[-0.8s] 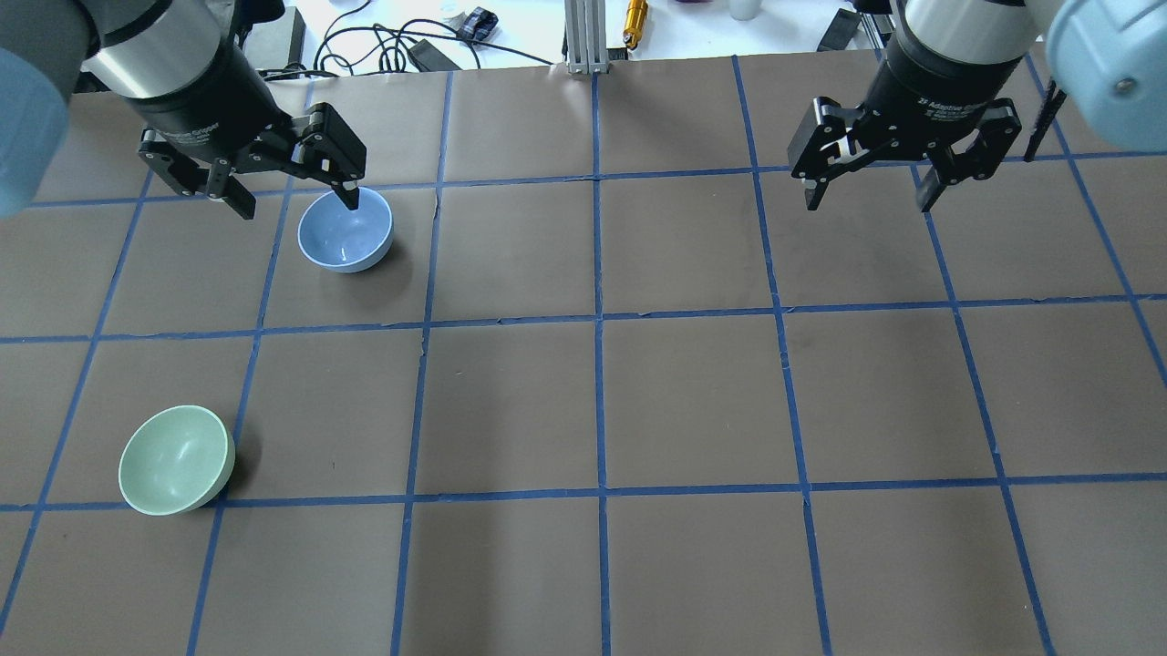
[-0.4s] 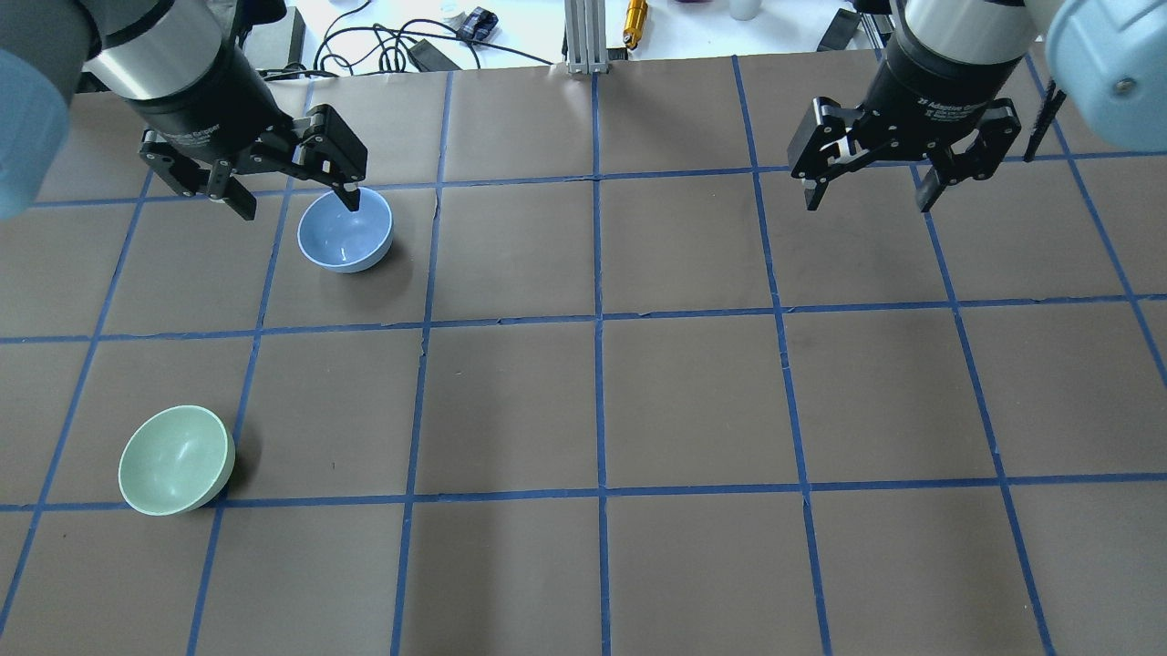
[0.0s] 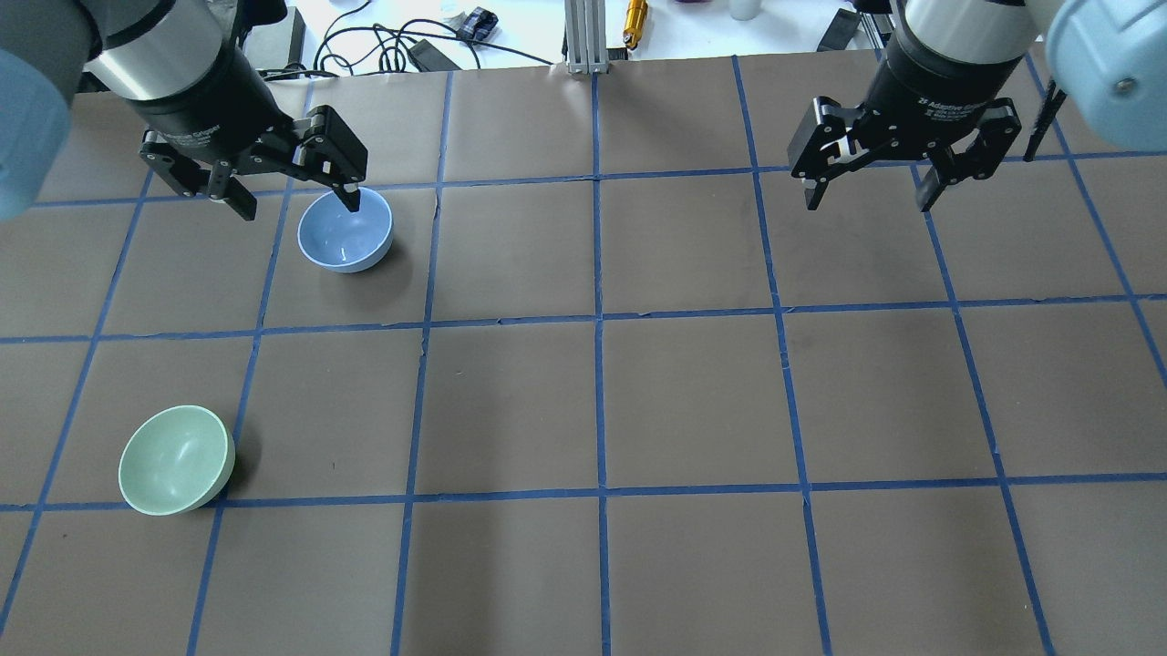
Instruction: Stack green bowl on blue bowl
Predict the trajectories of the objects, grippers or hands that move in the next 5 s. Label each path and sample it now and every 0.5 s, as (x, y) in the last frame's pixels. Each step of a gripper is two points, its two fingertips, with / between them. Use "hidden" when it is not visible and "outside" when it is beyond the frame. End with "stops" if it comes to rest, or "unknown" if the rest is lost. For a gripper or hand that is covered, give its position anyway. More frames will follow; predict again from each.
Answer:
green bowl: (177, 459) (177, 459) (177, 459) (177, 459) (177, 459) (177, 459) (177, 459) (177, 460) (177, 466) (181, 450) (199, 363)
robot's left gripper: (259, 213)/(354, 205) (259, 214)/(354, 206) (258, 214)/(353, 206) (194, 221)/(287, 215) (74, 304)/(156, 296) (43, 421)/(111, 413) (86, 473)/(150, 467) (102, 479)/(160, 473) (129, 479)/(142, 478) (120, 456)/(123, 455) (137, 351)/(140, 351)

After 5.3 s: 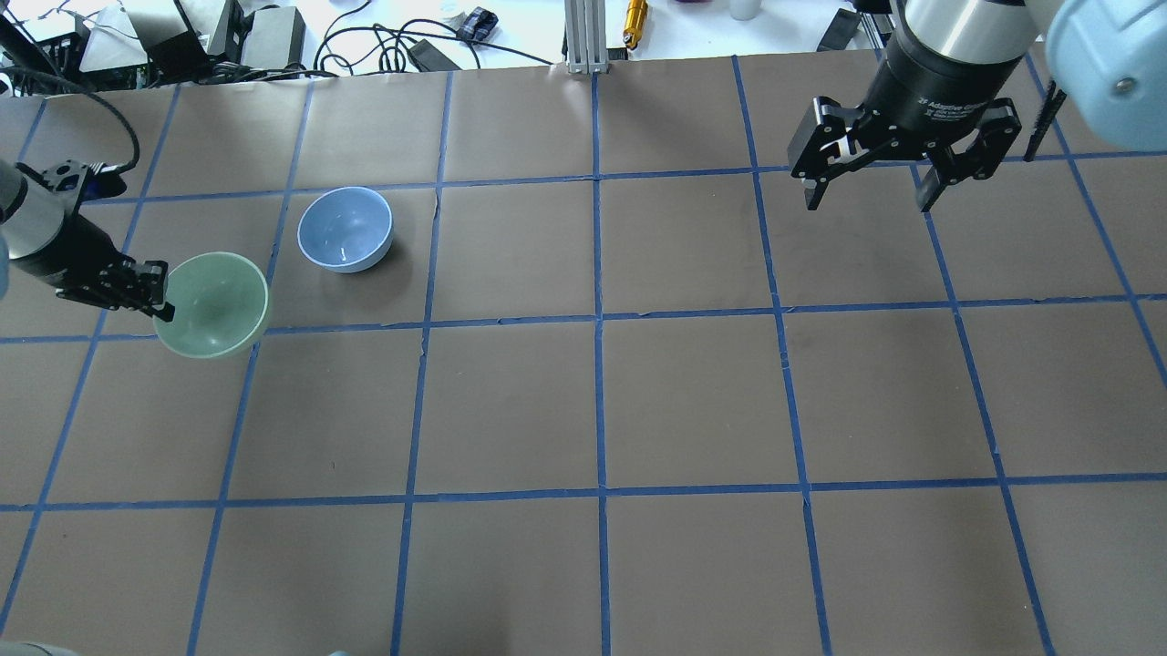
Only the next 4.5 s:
green bowl: (211, 304) (274, 209) (316, 197) (321, 206) (327, 214) (332, 222) stops
robot's left gripper: (185, 283)/(188, 283) (231, 217)/(234, 217) (273, 212)/(276, 211) (281, 222)/(284, 222) (286, 233)/(289, 233) (283, 234)/(291, 233) (275, 220)/(296, 216) (284, 183)/(328, 180) (262, 177)/(347, 179) (241, 179)/(333, 182)

